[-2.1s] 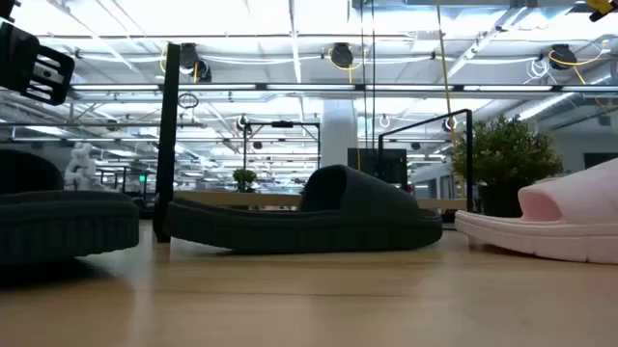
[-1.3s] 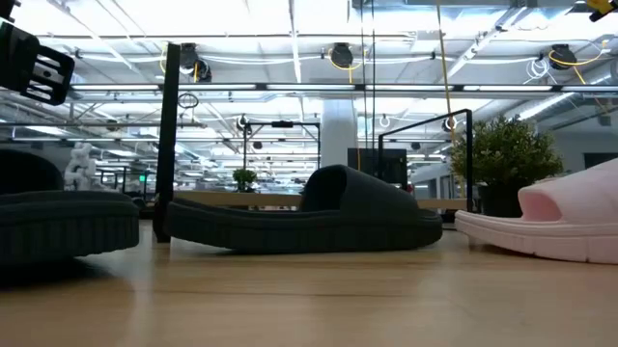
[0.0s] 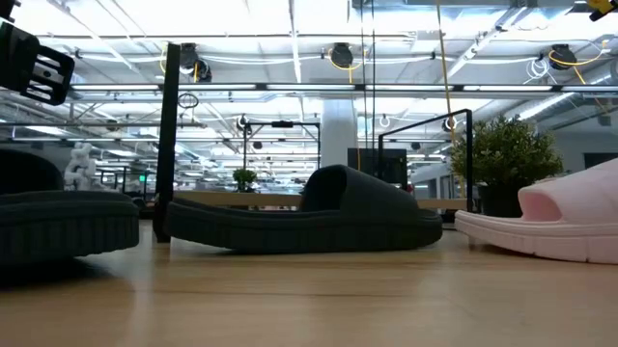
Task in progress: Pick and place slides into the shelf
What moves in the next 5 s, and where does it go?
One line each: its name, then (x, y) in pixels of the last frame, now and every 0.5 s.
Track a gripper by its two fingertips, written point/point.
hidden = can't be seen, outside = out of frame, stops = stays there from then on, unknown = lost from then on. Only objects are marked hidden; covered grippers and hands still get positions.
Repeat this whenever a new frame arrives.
robot's left gripper: outside outside outside (5, 14)/outside outside outside outside outside outside outside outside

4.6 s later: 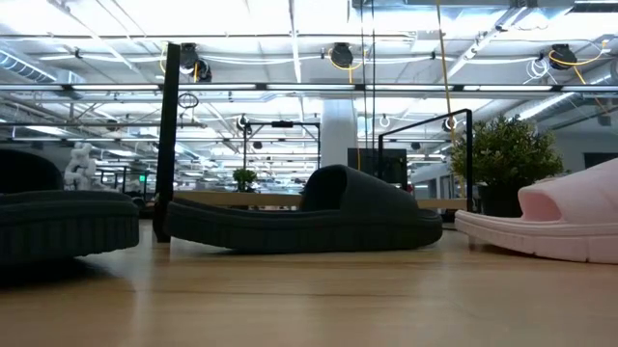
black slide sandal: (50, 214) (50, 214) (50, 214) (50, 214) (50, 214) (50, 211) (49, 203) (39, 161) (24, 96) (283, 19) (318, 36)
robot's left gripper: outside outside outside outside outside outside outside outside outside outside (293, 4)/(293, 4)

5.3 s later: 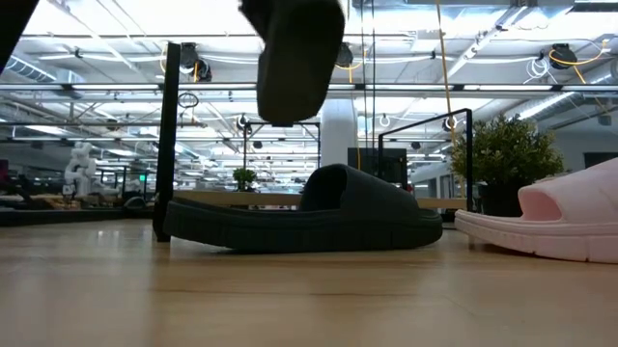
black slide sandal: (300, 58) (272, 93) (229, 96) (228, 125) (230, 149) (231, 147) (229, 151) (226, 154) (223, 156) (222, 158) (222, 162)
robot's left gripper: (284, 58)/(284, 58) (254, 95)/(254, 95) (216, 97)/(216, 97) (217, 121)/(217, 121) (219, 137)/(219, 137) (220, 133)/(220, 133) (218, 138)/(218, 138) (221, 137)/(221, 137) (214, 144)/(214, 144) (210, 147)/(210, 147) (205, 149)/(206, 151)

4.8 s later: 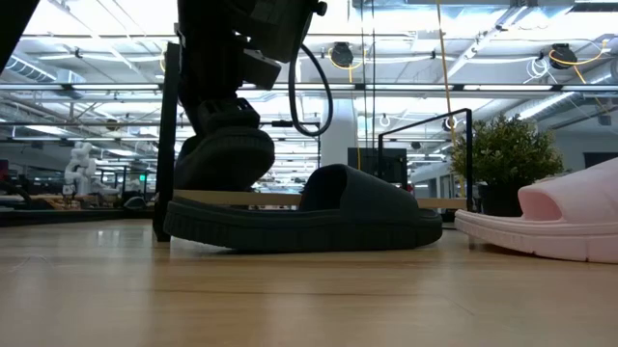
robot's left gripper: (207, 149)/(207, 149) (202, 149)/(205, 154) (199, 151)/(202, 156) (199, 151)/(201, 156) (197, 152)/(200, 157) (205, 156)/(207, 161) (204, 154)/(210, 165) (208, 149)/(216, 162) (247, 113)/(261, 118) (356, 27)/(371, 11) (348, 106)/(340, 131)

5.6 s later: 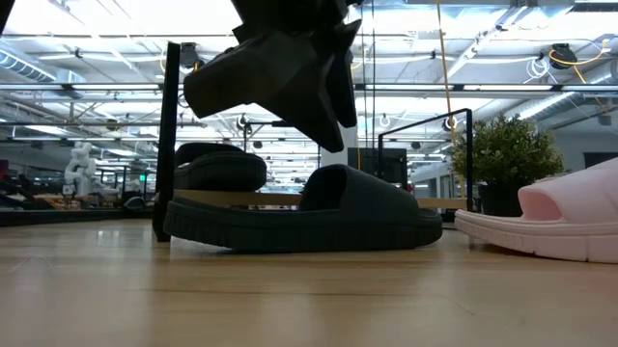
black slide sandal: (309, 218) (310, 216) (311, 215) (332, 165) (357, 60) (359, 39) (323, 108) (310, 97) (303, 71) (311, 99) (322, 77)
robot's left gripper: (353, 121)/(342, 145) (357, 148)/(342, 177) (371, 158)/(360, 179) (371, 143)/(371, 143) outside outside (320, 87)/(320, 87) (308, 94)/(308, 94) (290, 47)/(290, 47) (311, 94)/(311, 94) (323, 59)/(323, 59)

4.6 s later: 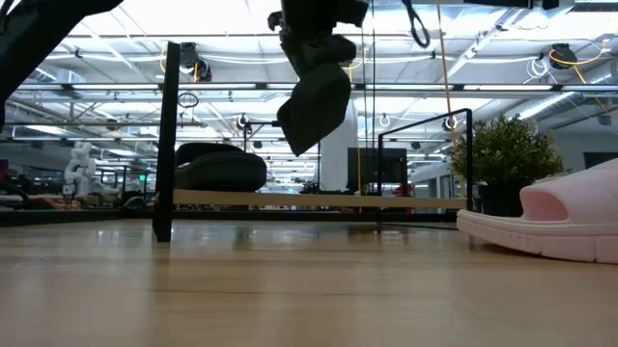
black slide sandal: (314, 107) (323, 69) (323, 52) (325, 56) (326, 60) (323, 67) (318, 76) (313, 85) (308, 78) (311, 71) (316, 67)
robot's left gripper: (314, 91)/(314, 91) (324, 51)/(324, 51) (324, 33)/(324, 33) (326, 43)/(326, 43) (326, 44)/(326, 44) (326, 51)/(326, 51) (330, 53)/(330, 53) (332, 55)/(332, 55) (331, 53)/(331, 53) stops
robot's right gripper: outside/(469, 1) outside (439, 43)/(432, 42) (420, 45)/(411, 40) (389, 49)/(383, 36) (379, 46)/(375, 26) (377, 52)/(372, 30) (345, 88)/(340, 62) (334, 67)/(334, 59) (343, 56)/(343, 54) (349, 44)/(349, 44)

